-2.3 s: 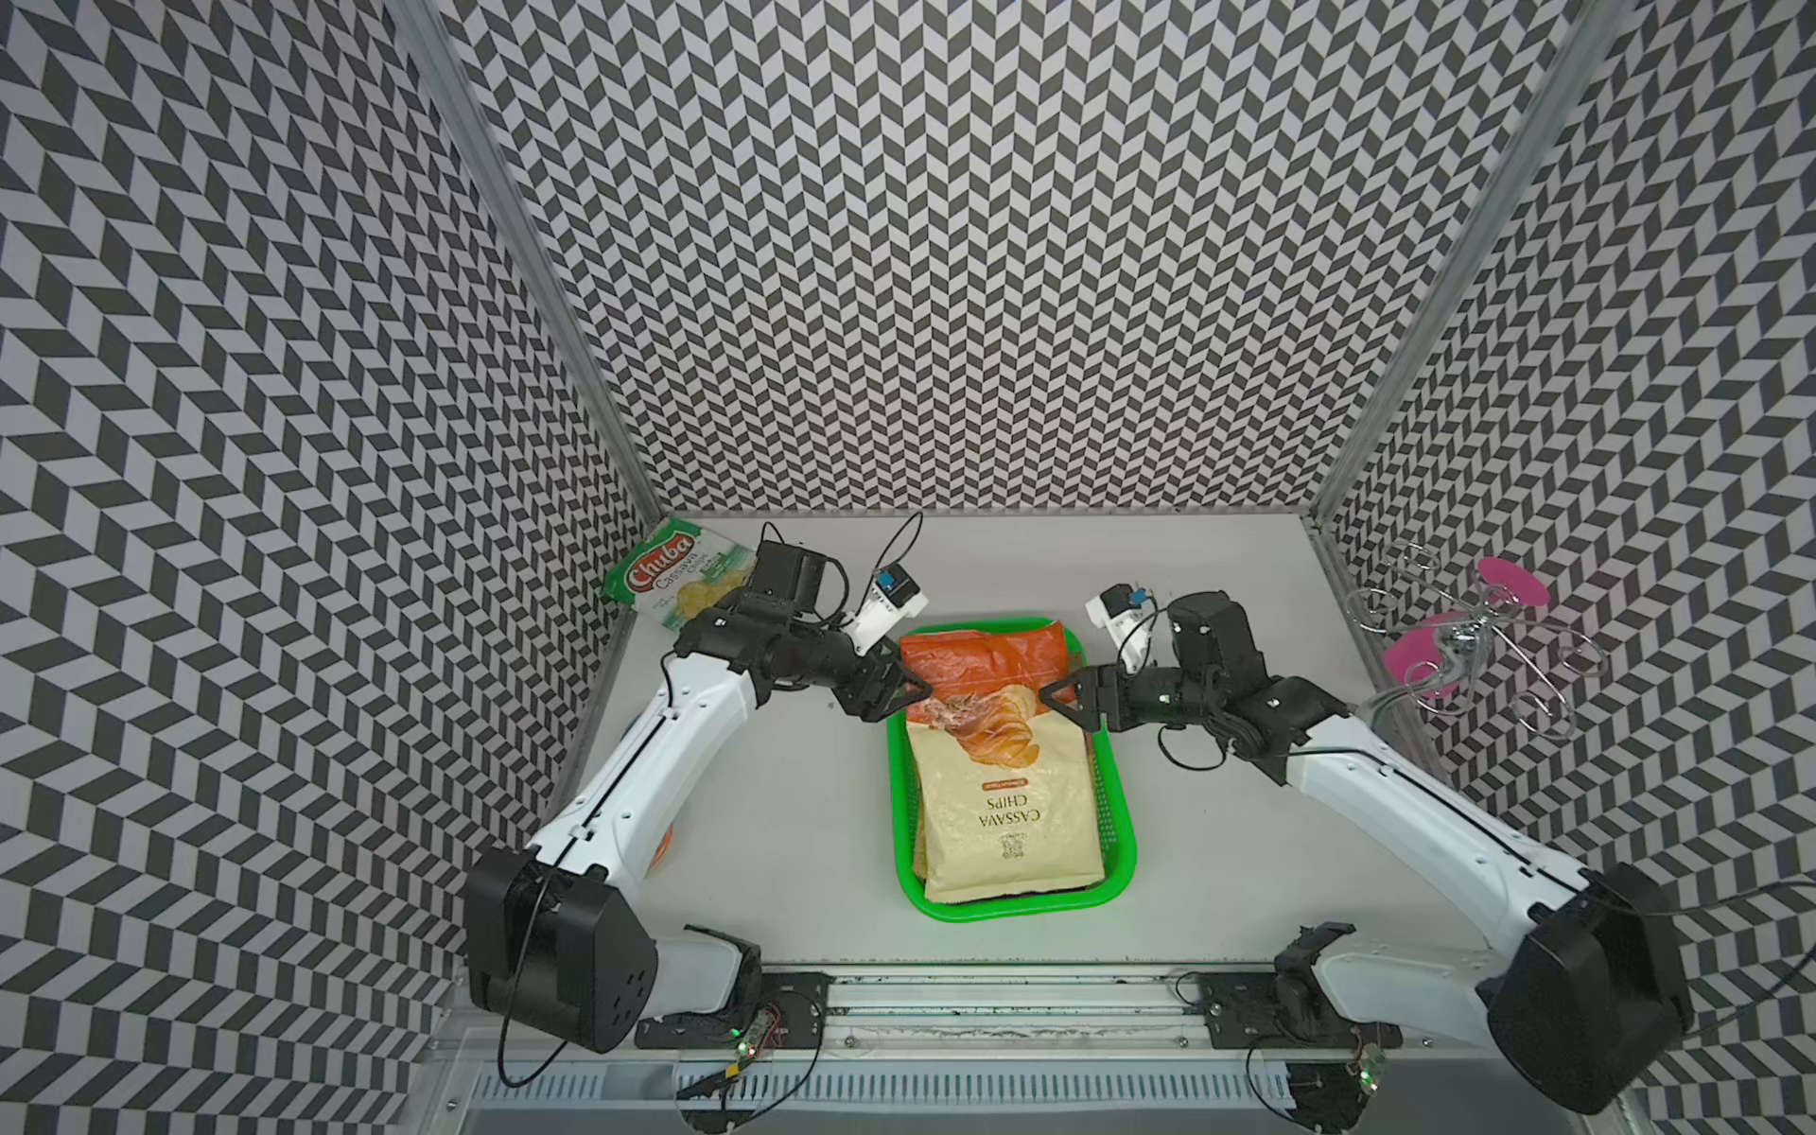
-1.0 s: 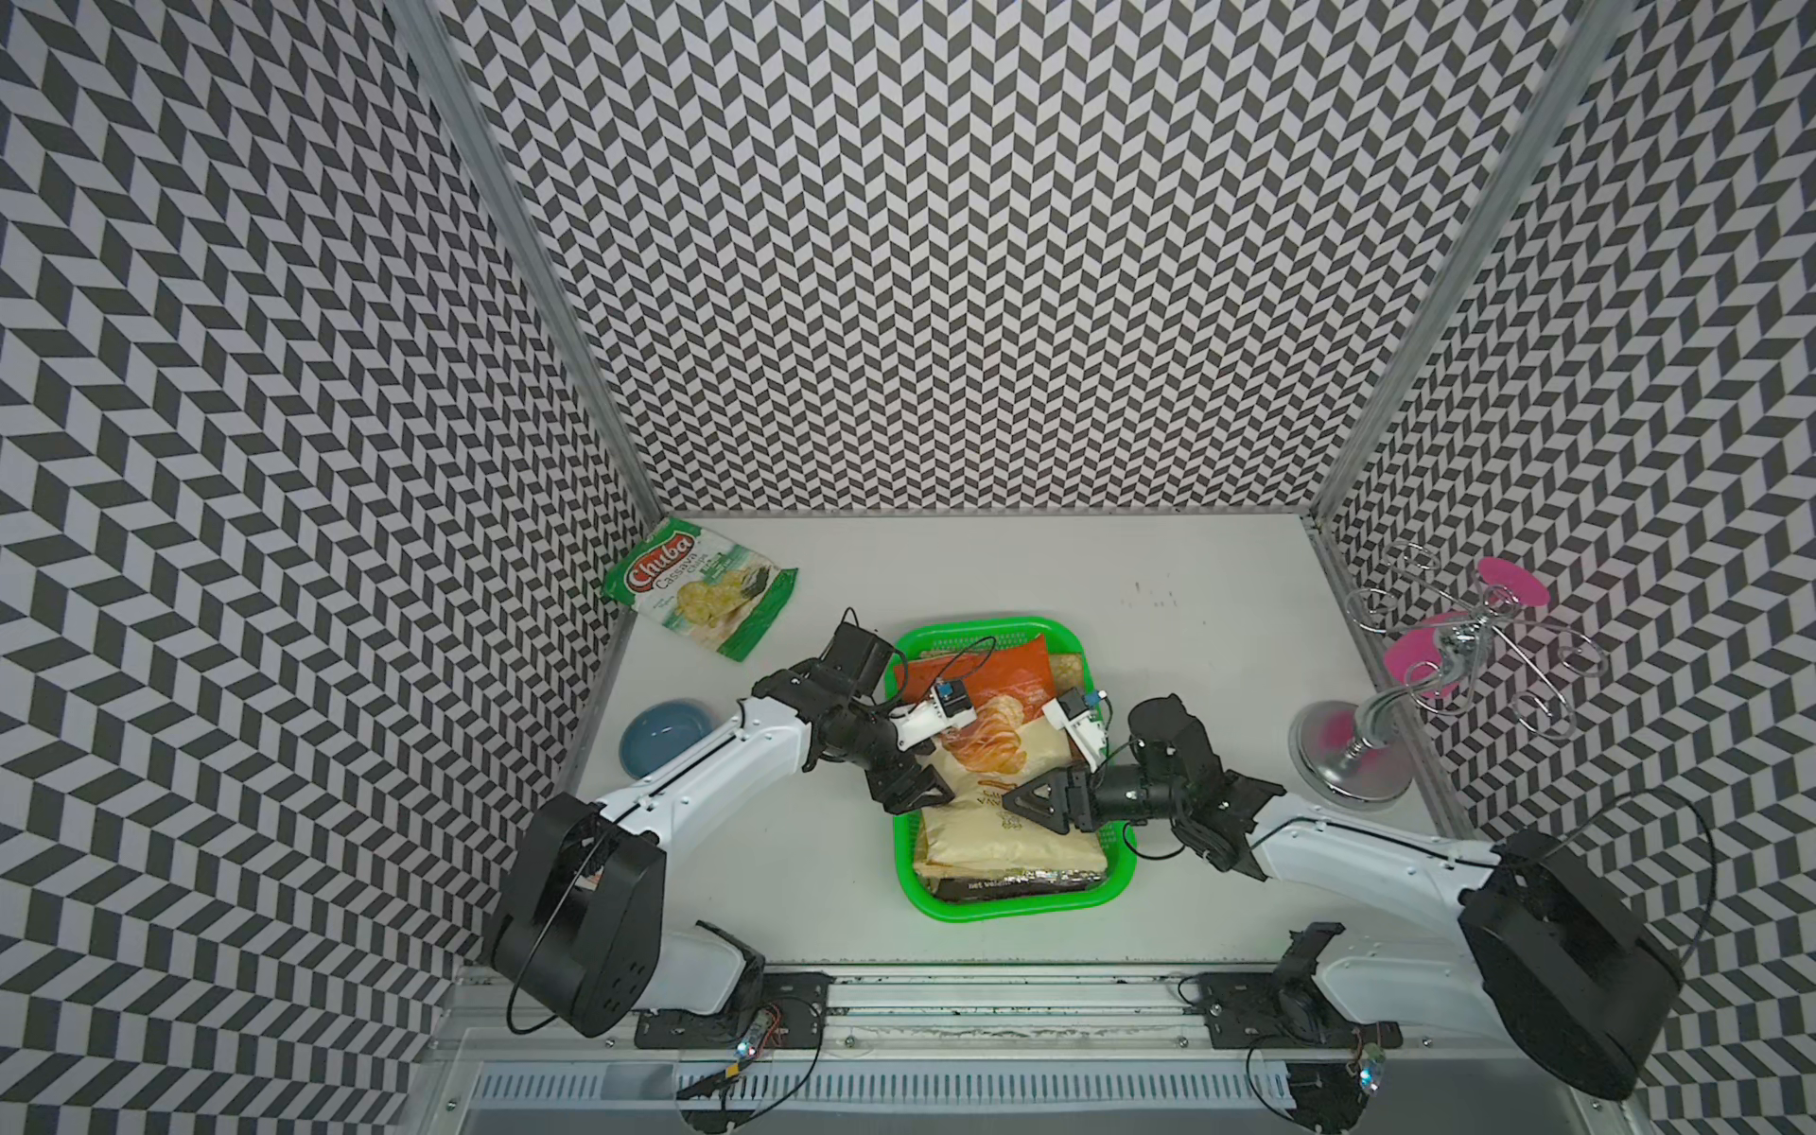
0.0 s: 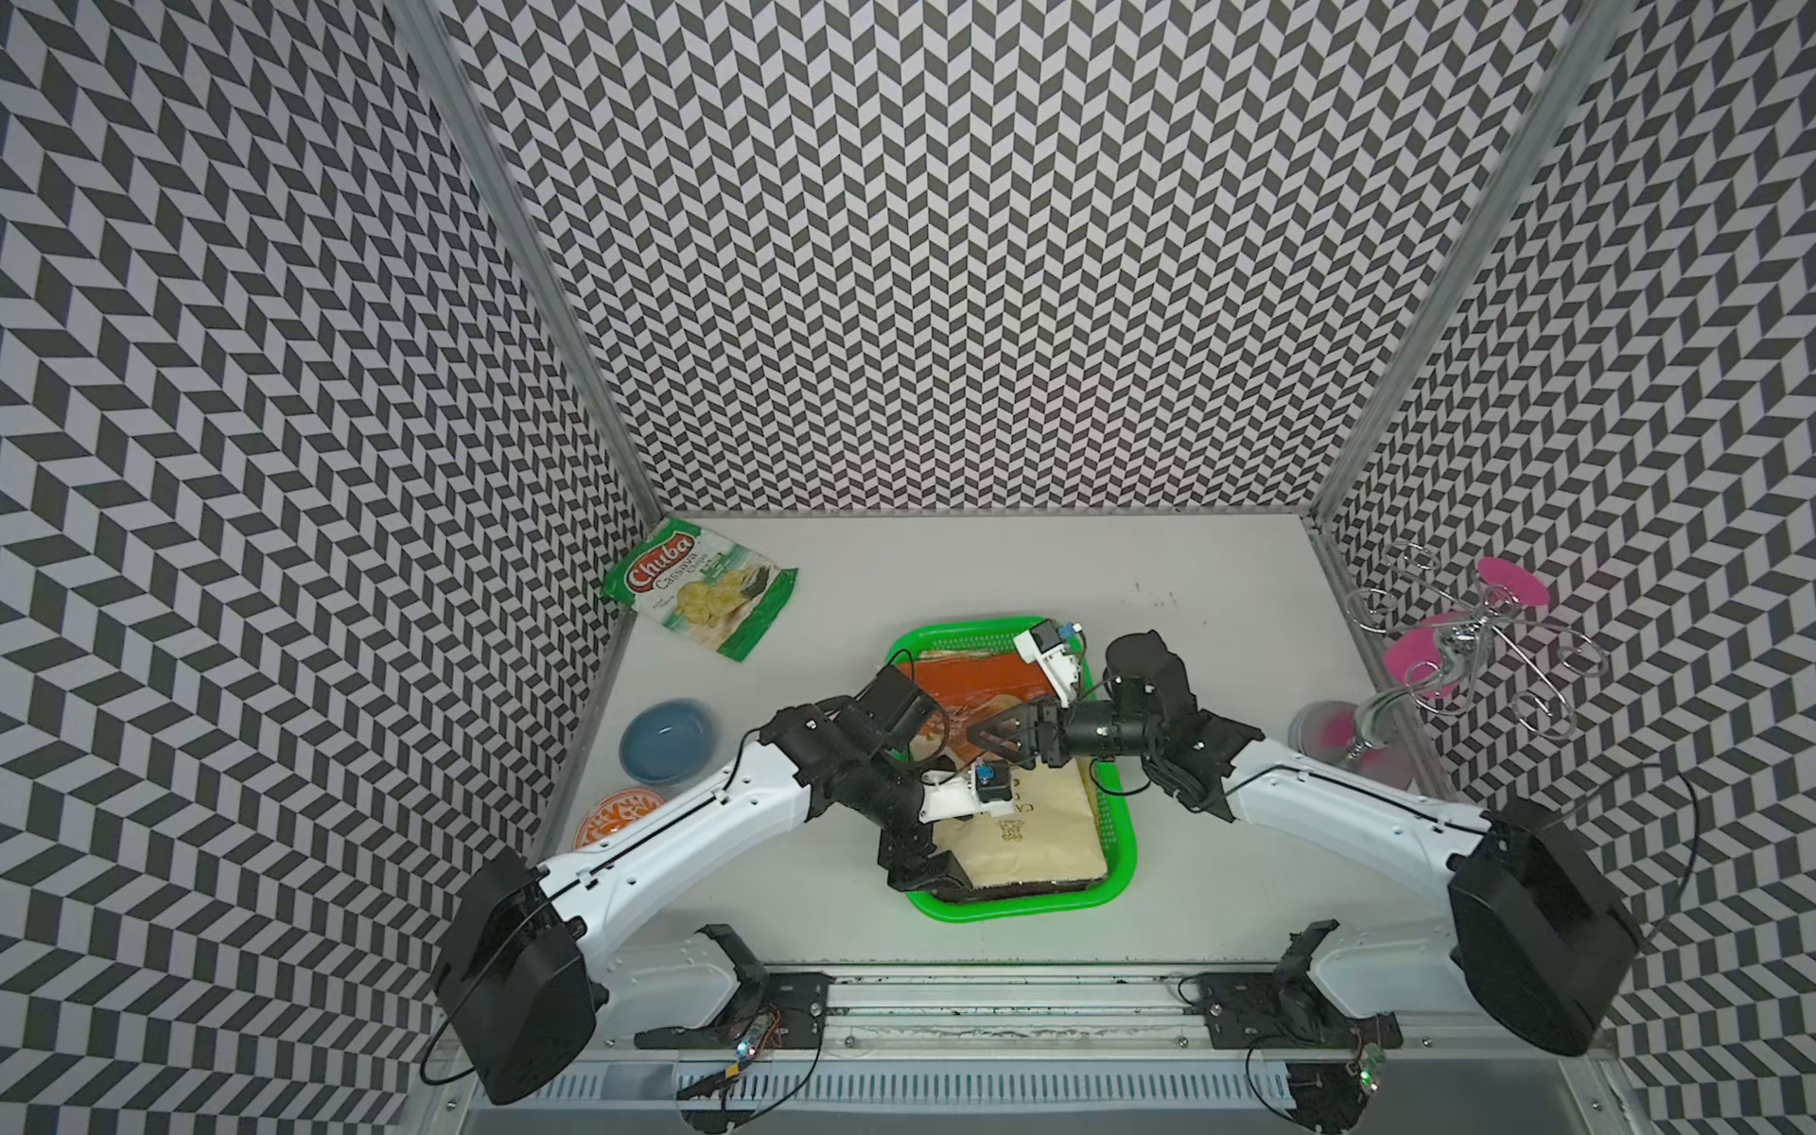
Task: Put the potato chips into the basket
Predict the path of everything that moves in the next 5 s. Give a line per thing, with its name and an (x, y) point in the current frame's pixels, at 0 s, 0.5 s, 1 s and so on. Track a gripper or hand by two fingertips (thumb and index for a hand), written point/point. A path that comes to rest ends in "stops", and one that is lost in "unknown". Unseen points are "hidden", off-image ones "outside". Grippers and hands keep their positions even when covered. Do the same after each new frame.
green Chuba chips bag: (701, 587) (701, 587) (701, 587) (701, 587) (701, 587) (699, 587) (707, 601) (739, 626) (770, 624) (794, 654) (797, 658)
robot's left gripper: (968, 818)/(967, 888) (974, 807)/(973, 882) (857, 610)/(896, 668) (761, 609)/(815, 626) (750, 594)/(801, 605) (758, 603)/(788, 607) (766, 610)/(767, 610) (820, 653)/(821, 654) (806, 632)/(807, 633) (817, 673)/(817, 674) (817, 676)/(818, 677)
robot's right gripper: (968, 734)/(986, 727) (982, 705)/(1001, 701) (996, 681)/(1019, 673) (1002, 678)/(1027, 667) (1003, 679)/(1029, 667) (1004, 678)/(1031, 667) (1006, 676)/(1031, 663) (999, 678)/(1021, 656) (917, 708)/(936, 659) (880, 709)/(891, 647) (840, 710)/(847, 656)

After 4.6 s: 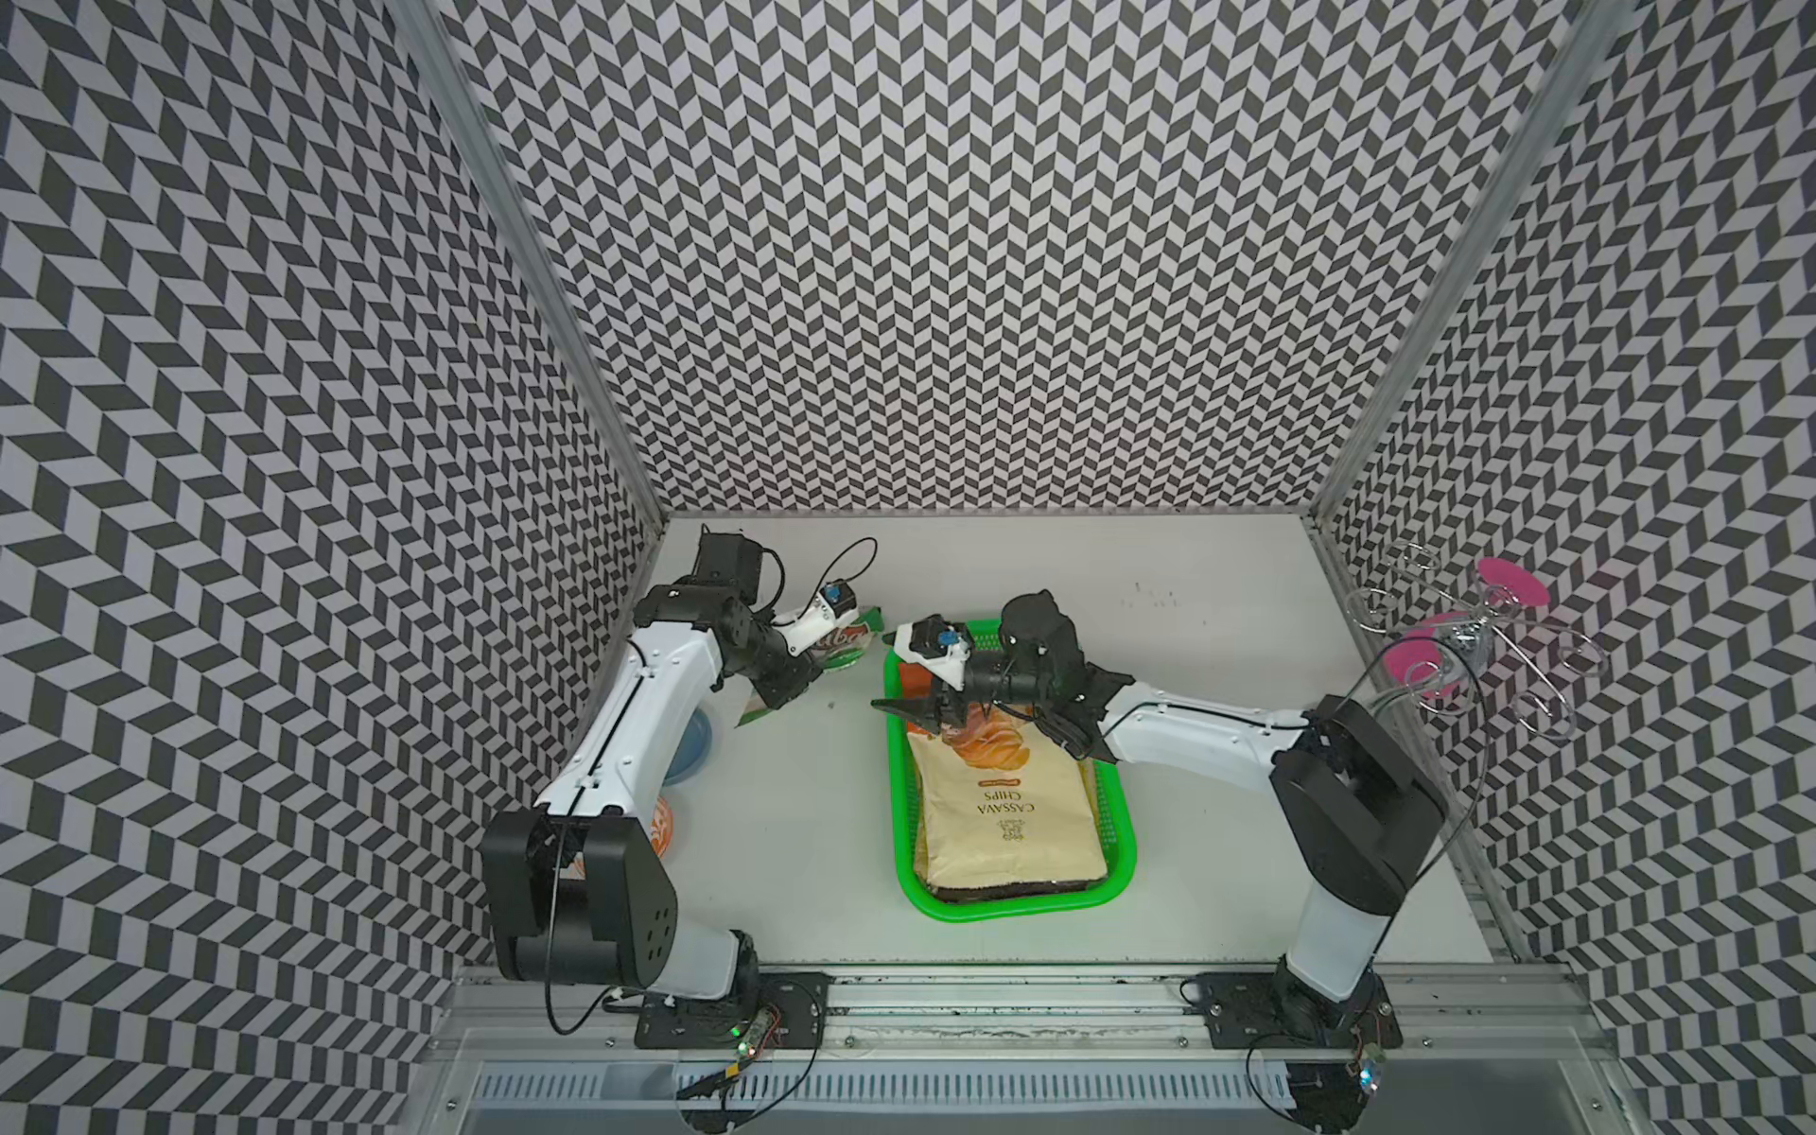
green Chuba chips bag: (797, 658) (797, 658) (797, 664) (796, 668) (792, 672) (787, 684) (786, 678) (790, 620) (836, 583) (922, 598) (965, 597)
robot's left gripper: (816, 674)/(817, 675) (817, 676)/(818, 677) (816, 674)/(817, 675) (815, 682)/(816, 683) (808, 672)/(821, 691) (765, 675)/(796, 726) (763, 723)/(771, 736) (713, 572)/(715, 573) (770, 503)/(771, 505) (916, 571)/(917, 572) (934, 546)/(935, 548)
robot's right gripper: (872, 703)/(883, 643) (837, 711)/(844, 658) (824, 706)/(834, 654) (832, 691)/(847, 638) (839, 668)/(840, 666) (840, 670)/(841, 668) (838, 666)/(839, 664) (815, 582)/(816, 579) (878, 508)/(880, 505) (973, 538)/(975, 536) (1010, 528)/(1012, 527)

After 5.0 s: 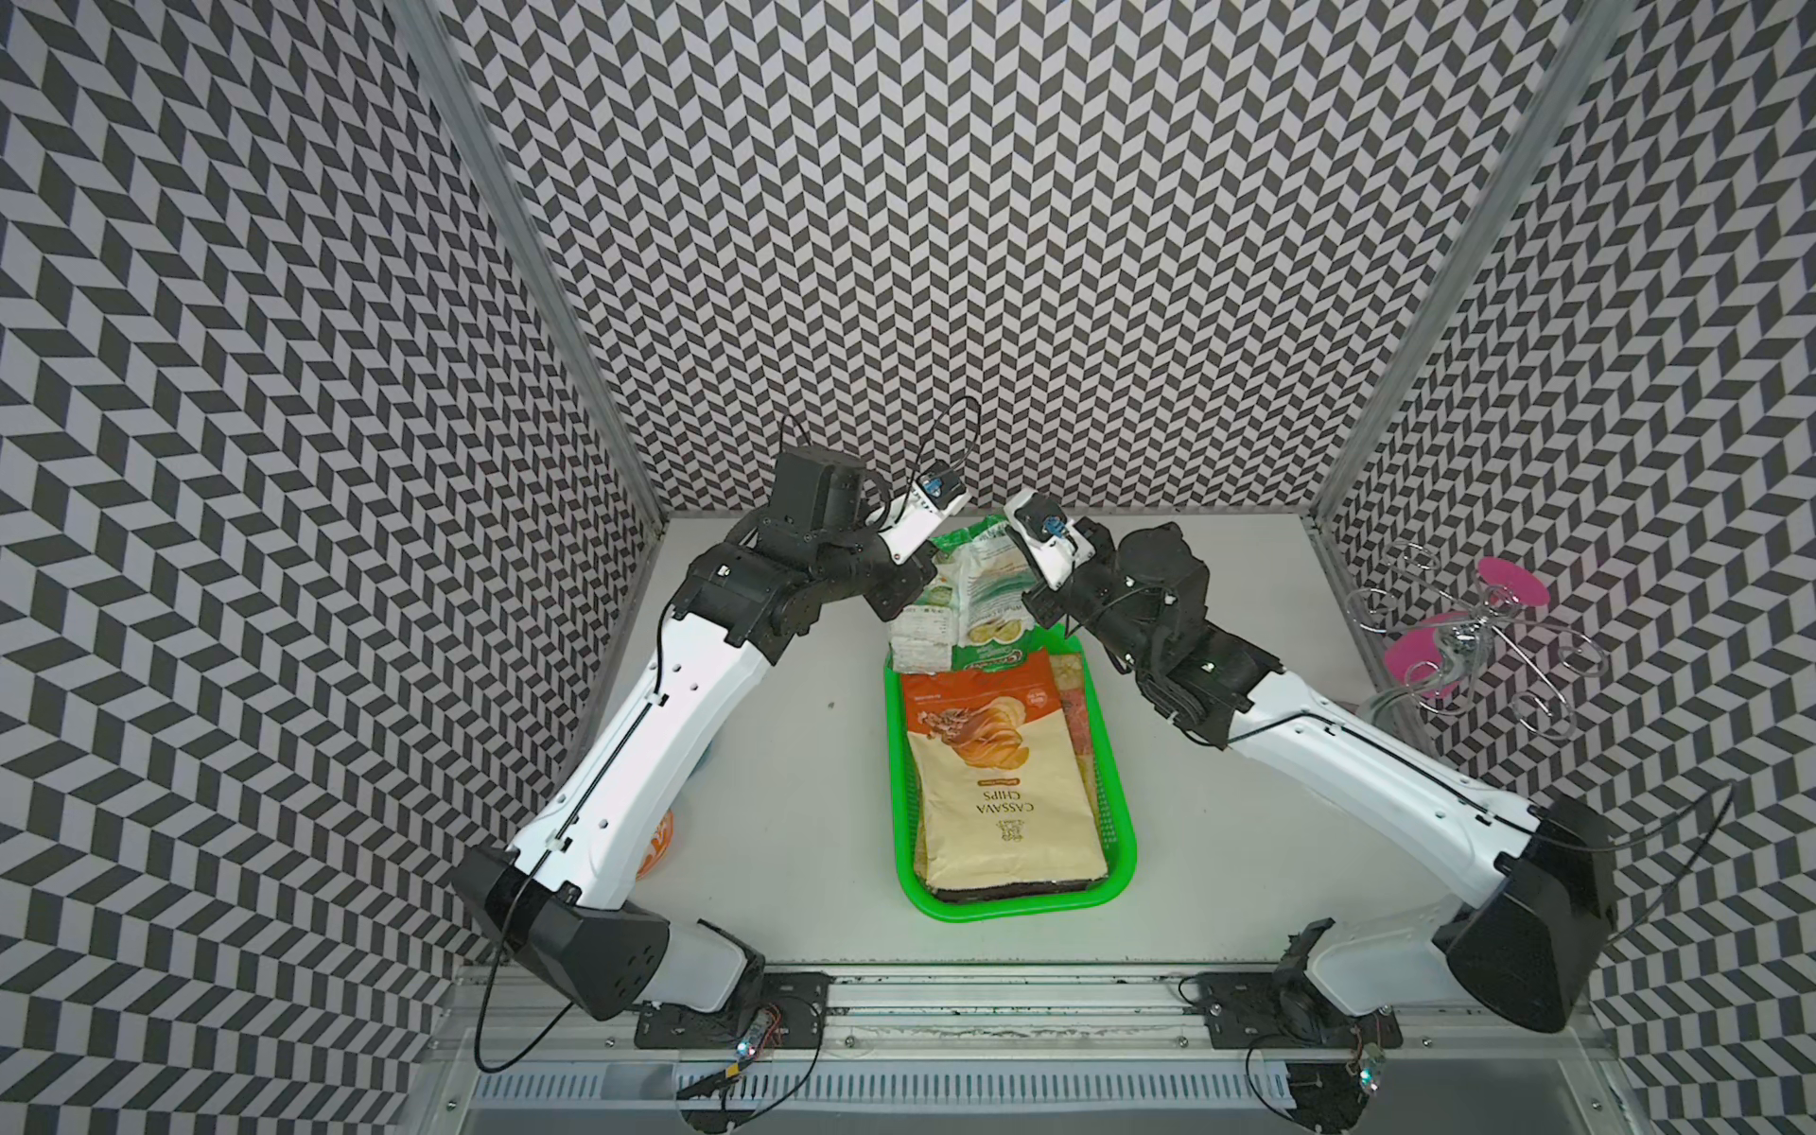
green Chuba chips bag: (965, 596) (977, 616) (988, 636) (998, 672) (1005, 713) (1007, 752) stops
robot's left gripper: (934, 548)/(935, 549) (942, 571)/(944, 573) (952, 607)/(953, 609) (958, 688)/(959, 689) (938, 718)/(946, 773) (951, 676)/(962, 739) (943, 696)/(966, 744) (928, 661)/(957, 703) (835, 561)/(897, 604) (744, 611)/(812, 630) (735, 655)/(804, 668)
robot's right gripper: (1009, 529)/(1010, 527) (1032, 553)/(1034, 551) (1051, 610)/(1052, 608) (1048, 664)/(1050, 662) (1101, 696)/(1153, 644) (1021, 713)/(1057, 687) (1029, 795)/(1050, 782) (1021, 819)/(1039, 799) (1023, 725)/(1075, 691) (1050, 663)/(1117, 638) (1076, 688)/(1143, 667)

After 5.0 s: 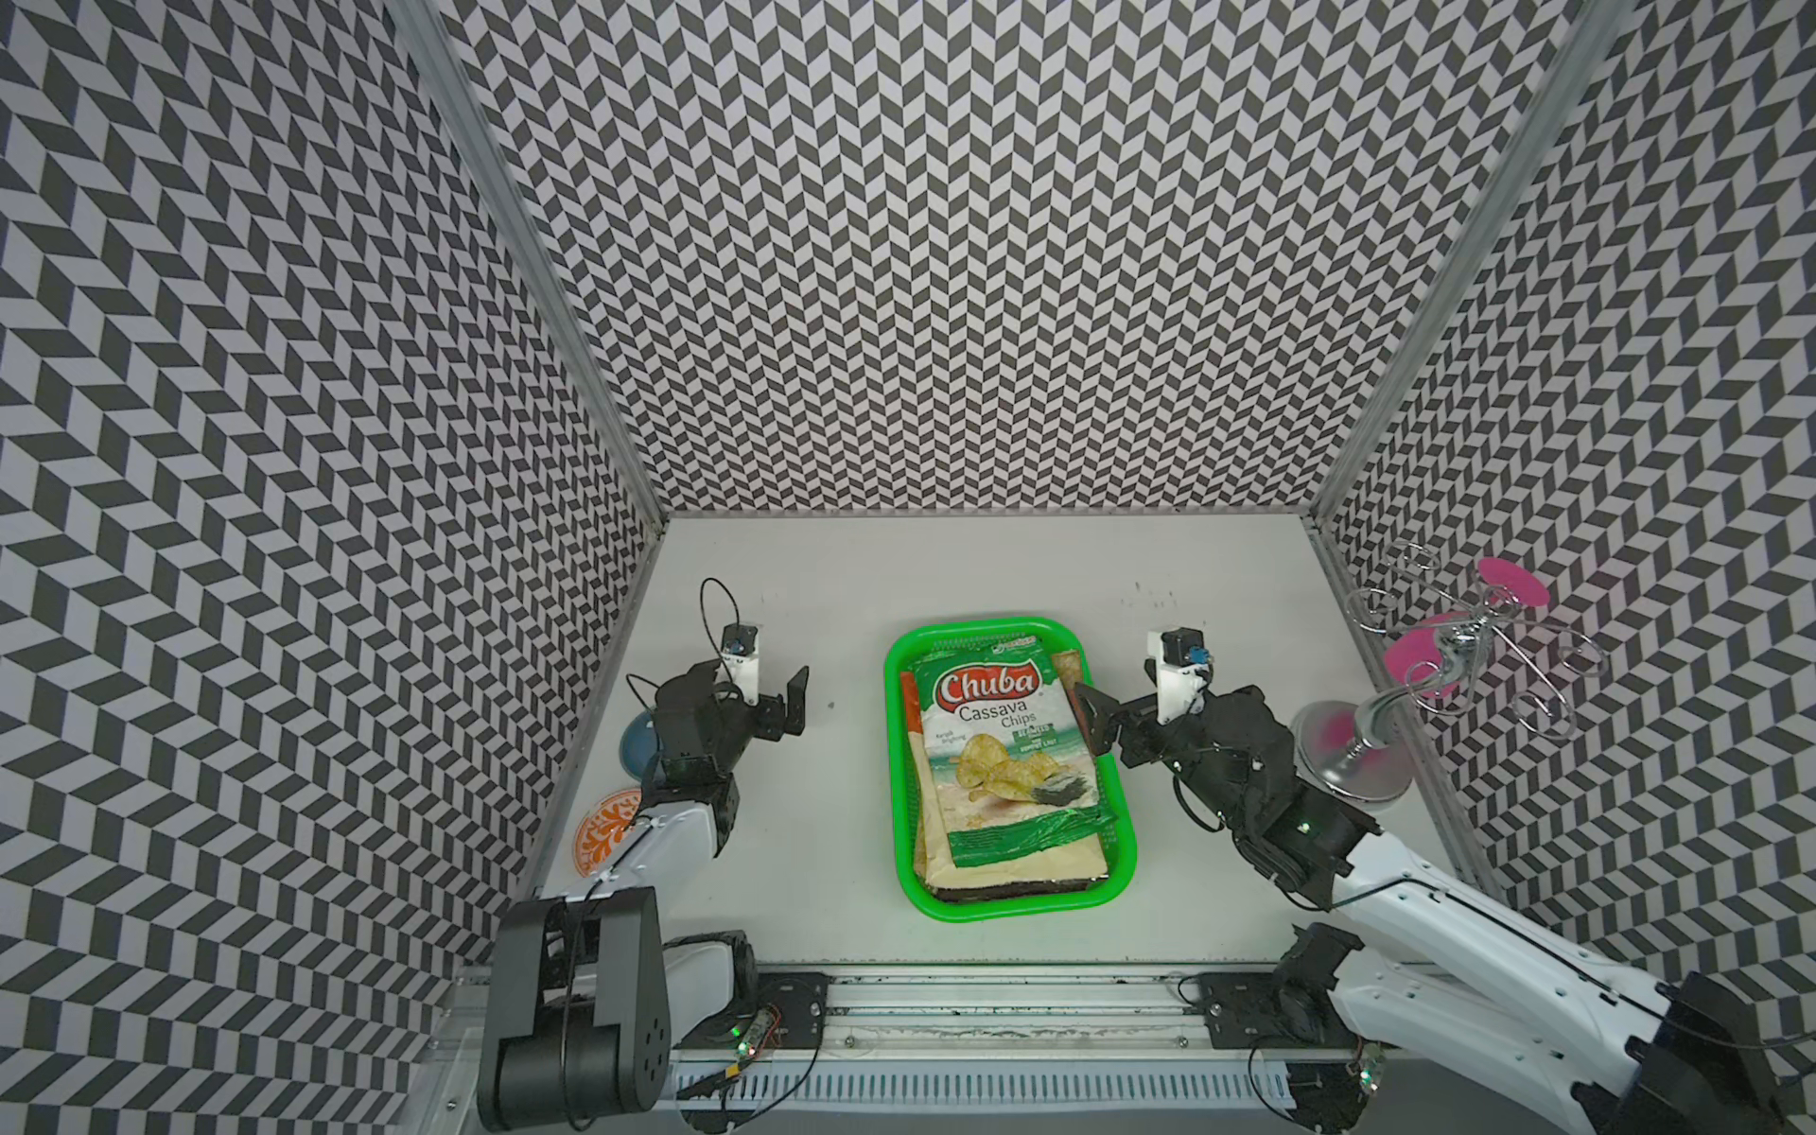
robot's right gripper: (1076, 686)/(1144, 665) (1078, 703)/(1143, 680) (1085, 708)/(1148, 679) (1138, 656)/(1210, 635) (1170, 660)/(1241, 648) (1178, 651)/(1248, 640) stops

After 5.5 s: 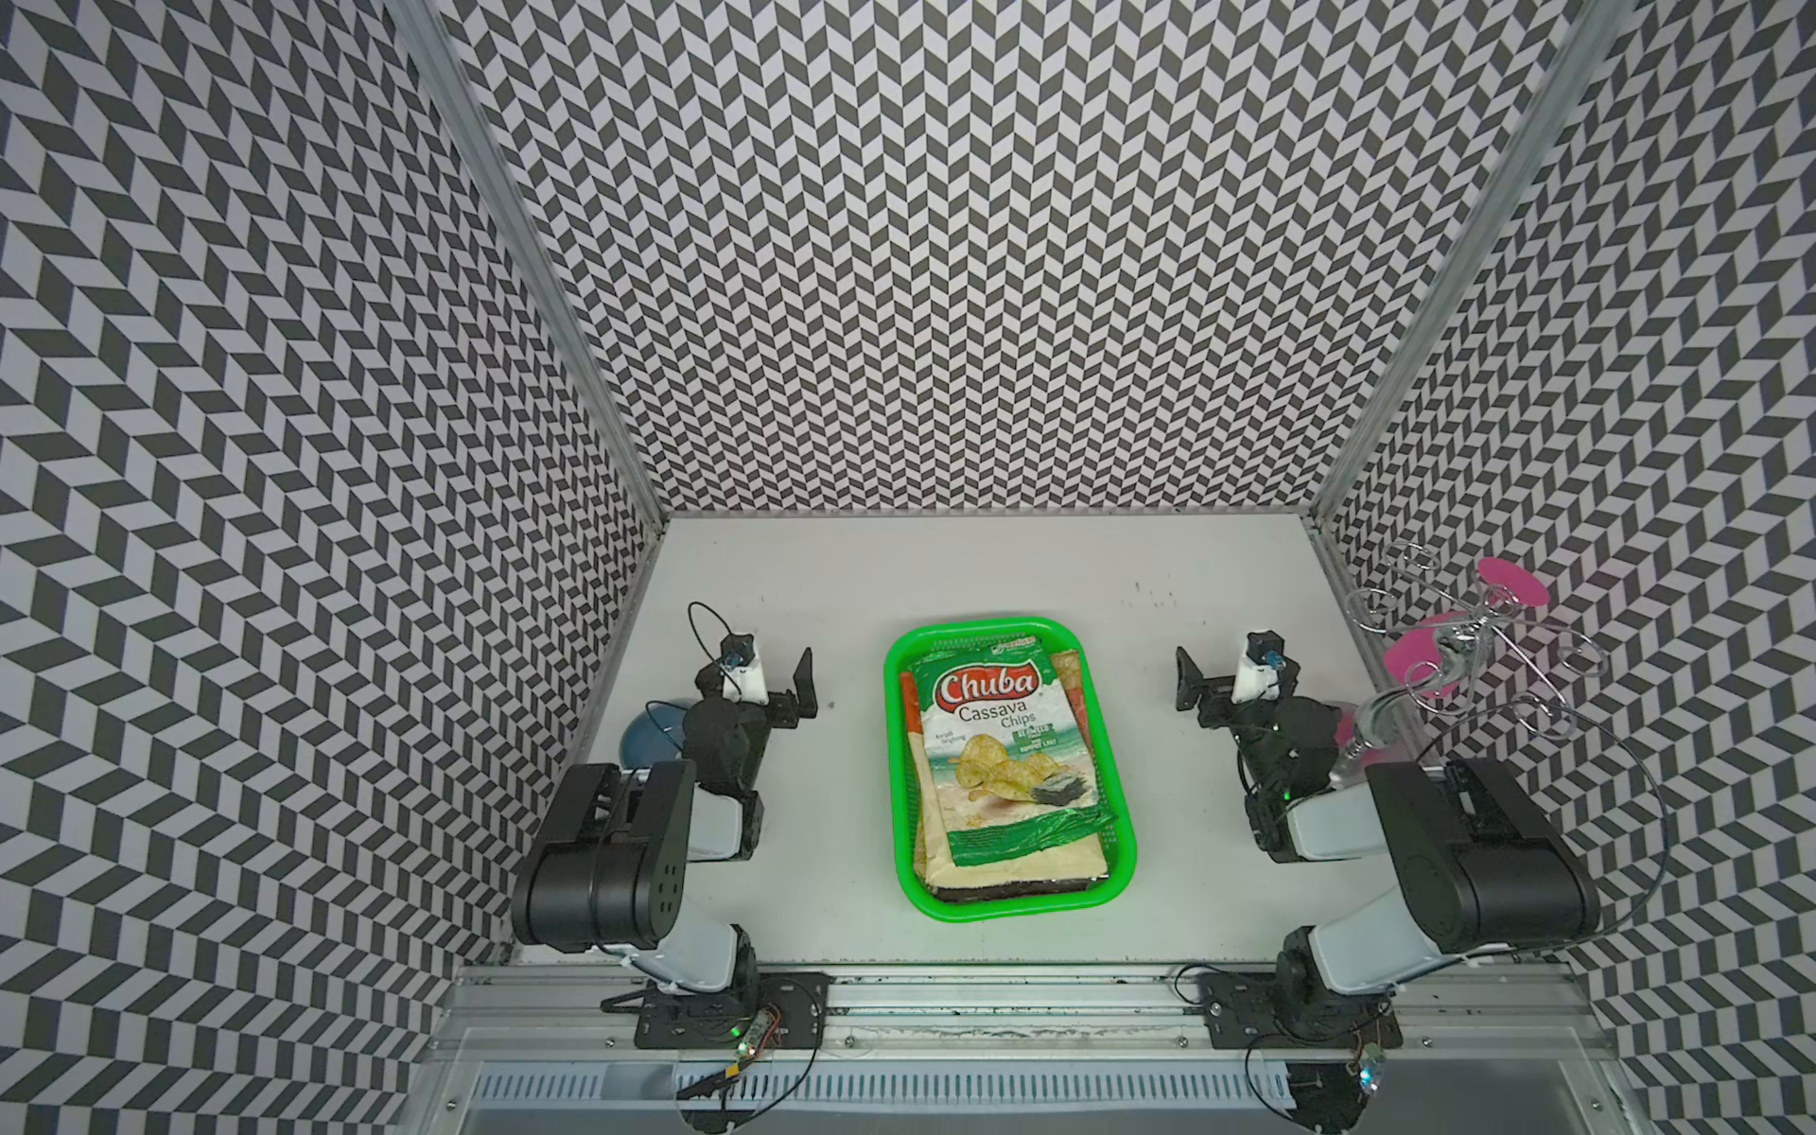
blue bowl: (667, 741) (667, 741) (667, 741) (667, 741) (667, 741) (667, 741) (667, 741) (668, 730) (672, 704) (674, 683) (667, 678)
hand on the left: outside outside outside outside outside outside outside (628, 936)/(583, 897) (657, 837)/(630, 793) (660, 771)/(641, 725) (576, 823)/(536, 789)

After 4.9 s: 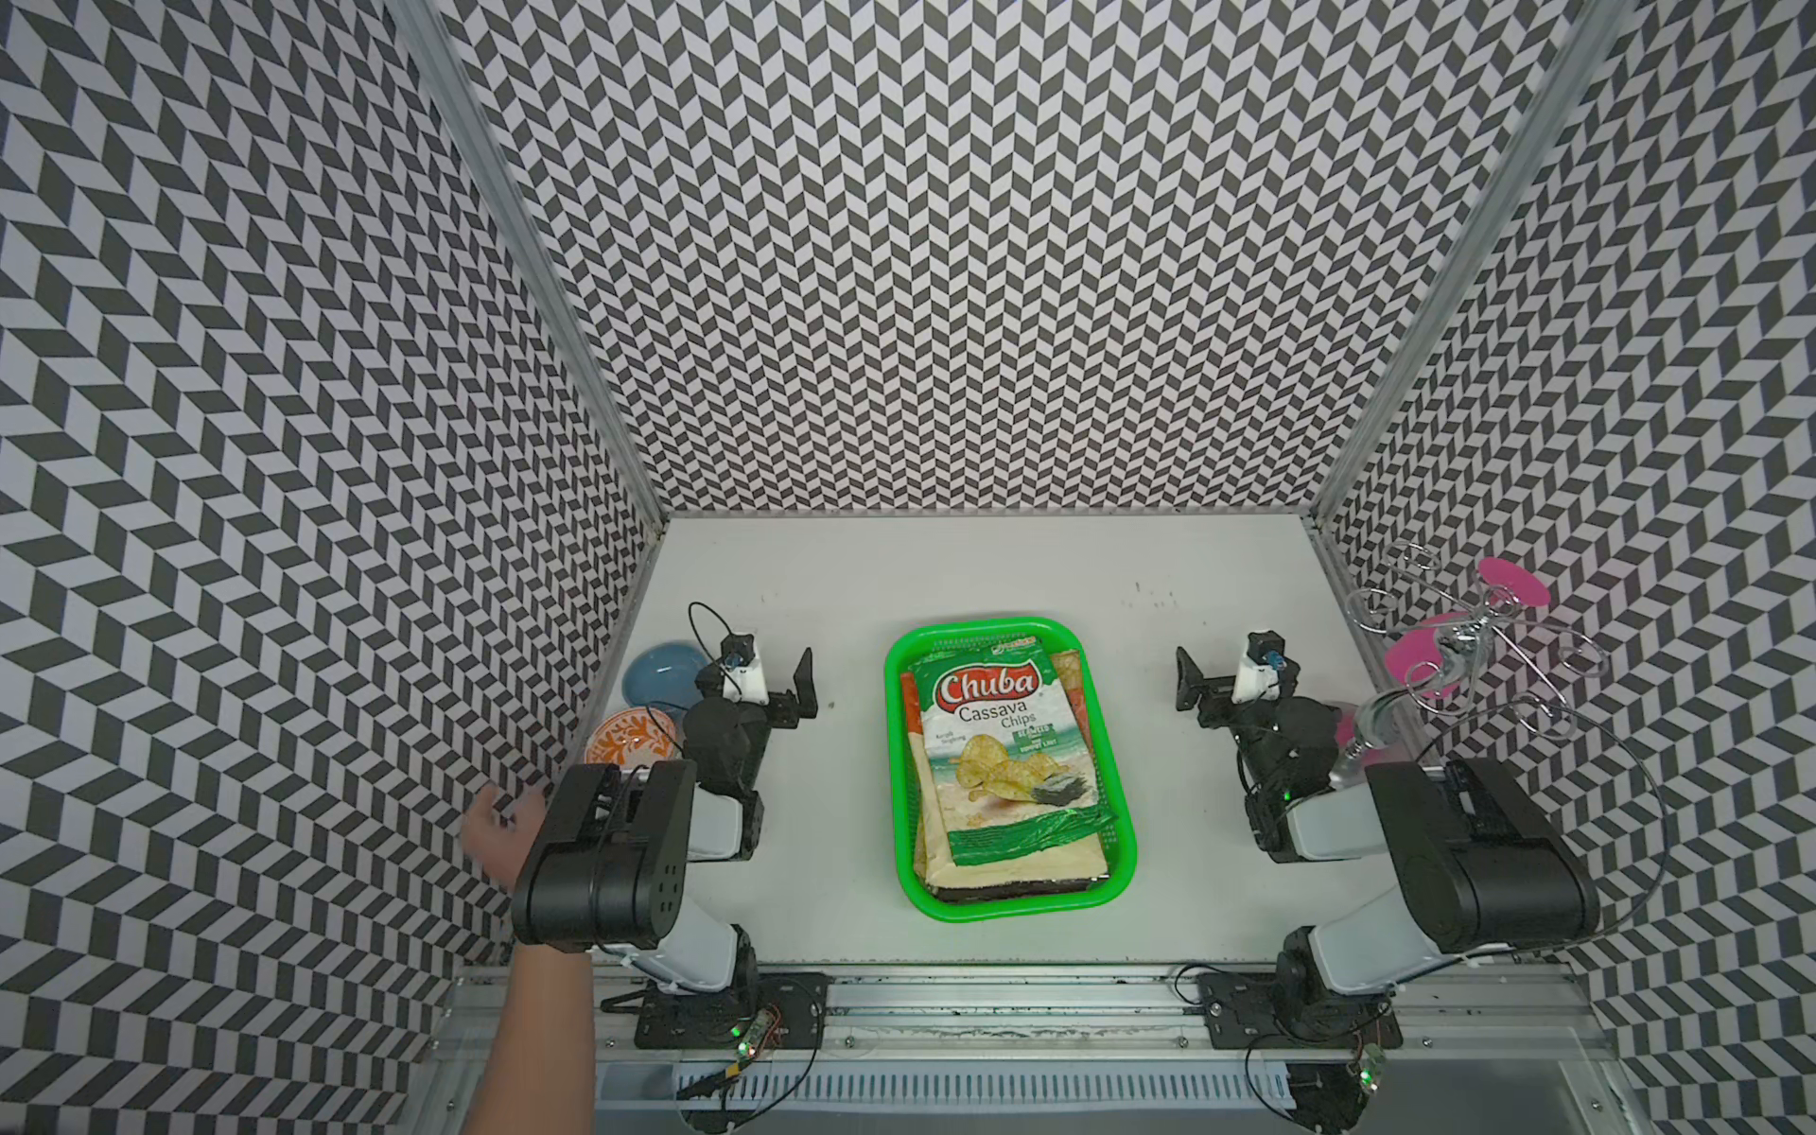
green Chuba chips bag: (1007, 752) (1007, 752) (1007, 752) (1007, 752) (1007, 752) (1007, 752) (994, 752) (961, 752) (929, 752) stops
orange and cream chips bag: (1002, 772) (1002, 772) (1002, 772) (1002, 772) (1002, 772) (1002, 772) (995, 770) (979, 766) (962, 761) stops
green plastic basket: (1010, 766) (1010, 766) (1010, 766) (1010, 766) (1010, 766) (1010, 766) (1008, 737) (1003, 665) (997, 593) (1023, 518) (1047, 502)
chrome and pink cup stand: (1427, 678) (1427, 678) (1427, 678) (1427, 678) (1390, 604) (1376, 573) stops
hand on the right: outside outside outside outside outside (1317, 681)/(1334, 647) outside outside (970, 604)/(976, 576) (1036, 599)/(1059, 576) (1101, 638)/(1149, 627)

